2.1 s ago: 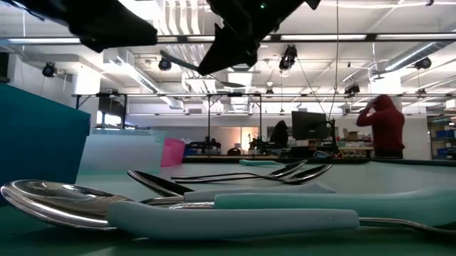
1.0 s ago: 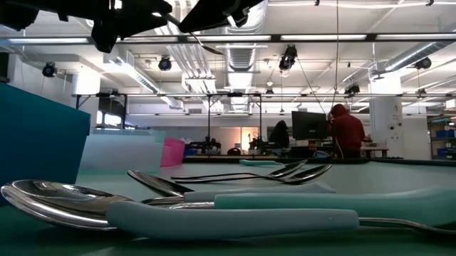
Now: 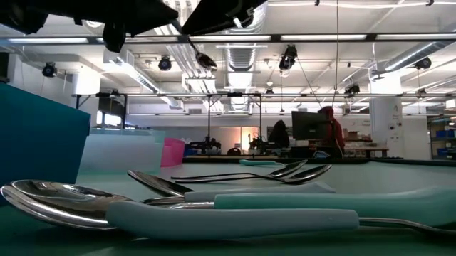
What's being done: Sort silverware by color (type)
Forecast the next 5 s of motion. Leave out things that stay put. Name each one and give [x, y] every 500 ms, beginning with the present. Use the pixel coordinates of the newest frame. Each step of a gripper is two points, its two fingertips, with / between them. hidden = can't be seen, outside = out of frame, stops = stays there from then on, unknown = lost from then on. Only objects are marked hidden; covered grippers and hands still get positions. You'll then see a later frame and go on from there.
small spoon with gray-blue handle: [190, 41] [164, 91] hidden hidden hidden hidden hidden hidden hidden hidden hidden
all-metal spoon: [242, 174] [242, 174] [242, 174] [242, 174] [242, 174] [242, 174] [241, 174] [234, 141] [225, 99] [213, 59] [195, 30]
robot's left gripper: [175, 18]/[176, 16] [165, 77]/[166, 77] [136, 117]/[137, 118] [122, 120]/[125, 122] [166, 86]/[167, 78] [166, 61]/[163, 48] [149, 7]/outside outside [175, 48]/[174, 42] [174, 45]/[177, 38] [176, 27]/[178, 14]
robot's right gripper: [185, 32]/[191, 34] [223, 41]/[232, 45] [279, 79]/[287, 85] [288, 103]/[294, 107] [275, 140]/[274, 140] [256, 169]/[253, 165] [251, 180]/[250, 178] [252, 169]/[252, 169] [248, 110]/[248, 110] [214, 59]/[214, 59] [202, 38]/[202, 38]

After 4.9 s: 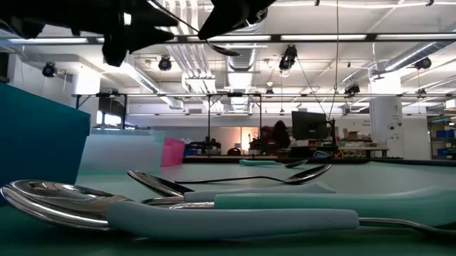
all-metal spoon: [194, 30] [197, 29] [200, 30] [192, 37] [138, 89] [116, 125] [105, 155] [109, 165] [110, 169] stops
robot's left gripper: [173, 35]/[176, 24] [178, 19]/[181, 6] [180, 14]/[180, 13] [176, 9]/[176, 9] [137, 71]/[137, 71] [101, 97]/[101, 97] [89, 96]/[86, 93] [99, 70]/[93, 63] [104, 73]/[99, 67] [118, 55]/[114, 50] [124, 45]/[122, 39]
robot's right gripper: [202, 38]/[202, 38] [201, 33]/[201, 33] [202, 31]/[202, 31] [199, 29]/[202, 28] [226, 67]/[232, 70] [252, 82]/[257, 92] [291, 68]/[293, 86] [275, 109]/[282, 110] [275, 135]/[283, 134] [271, 158]/[277, 157] [270, 173]/[274, 172]

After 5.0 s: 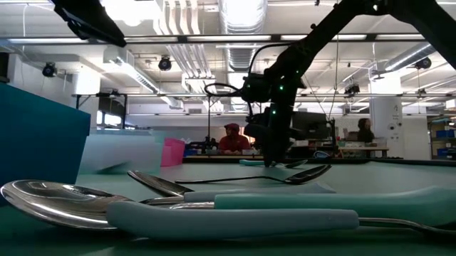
small spoon with green handle: [273, 164] [245, 125] [217, 86] [193, 52] [191, 46] [189, 43] [191, 39] [193, 34] [195, 29] hidden hidden
robot's left gripper: [124, 45]/[122, 39] [129, 73]/[128, 68] [149, 79]/[154, 76] [161, 52]/[166, 45] [169, 29]/[174, 20] [168, 27]/[173, 20] [173, 20]/[174, 18] [174, 16]/[175, 14] [182, 3]/[182, 0] outside outside
robot's right gripper: [270, 173]/[274, 172] [267, 162]/[268, 162] [227, 111]/[228, 111] [192, 55]/[193, 56] [188, 49]/[189, 50] [185, 45]/[186, 45] [185, 47]/[186, 47] [188, 50]/[194, 52] [249, 49]/[255, 57] [310, 49]/[314, 59] [342, 32]/[344, 46]

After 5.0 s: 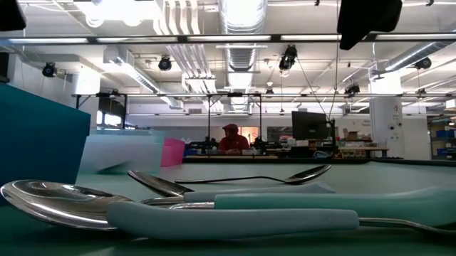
large spoon with gray-blue handle: [178, 195] [178, 195] [178, 195] [178, 195] [178, 195] [178, 195] [194, 197] [221, 206] hidden hidden hidden
large spoon with green handle: [229, 204] [229, 204] [229, 204] [229, 204] [229, 204] [229, 204] [232, 204] [239, 218] [241, 222] stops
all-metal spoon: [235, 192] [235, 192] [235, 192] [235, 192] [235, 192] [235, 192] [241, 193] [248, 195] [252, 194] [256, 192] [259, 191]
robot's right gripper: [342, 32]/[344, 46] [370, 40]/[372, 54] outside outside [316, 129]/[308, 137] [265, 179]/[261, 177] [279, 195]/[274, 193] [321, 205]/[309, 202] [309, 203]/[306, 202] [262, 15]/[260, 20] outside

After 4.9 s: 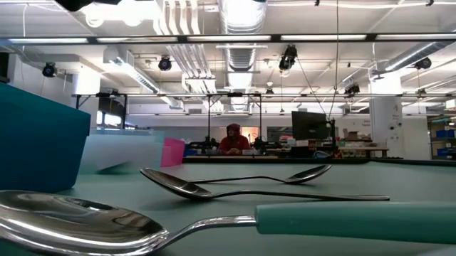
large spoon with gray-blue handle: hidden hidden hidden hidden hidden hidden hidden [149, 78] [146, 100] [144, 121] hidden
robot's left gripper: outside outside outside outside outside outside [170, 32]/[170, 32] [147, 83]/[147, 83] [132, 119]/[132, 119] [133, 139]/[134, 139] [145, 132]/[146, 133]
robot's right gripper: outside outside outside outside outside outside [217, 3]/[218, 3] [224, 53]/[224, 53] [222, 67]/[222, 67] [229, 73]/[229, 73] [231, 75]/[231, 75]

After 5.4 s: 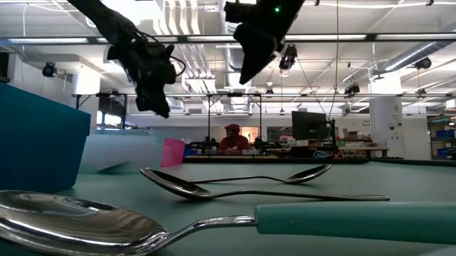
all-metal spoon: [256, 177] [256, 177] [256, 177] [256, 177] [261, 176] [267, 175] [272, 174] [245, 114] [217, 54] [200, 17] [199, 16]
robot's left gripper: [166, 117]/[166, 112] [174, 91]/[171, 81] [140, 81]/[130, 69] [137, 13]/outside outside outside outside [153, 8]/outside [157, 17]/[162, 8] outside outside
robot's right gripper: [242, 84]/[244, 83] [270, 106]/[272, 106] [329, 143]/[325, 143] [282, 137]/[277, 139] [266, 167]/[263, 166] [262, 189]/[262, 189] [272, 172]/[272, 172] [245, 110]/[245, 110] [205, 31]/[205, 31] [197, 17]/[197, 17] [196, 15]/[196, 15]

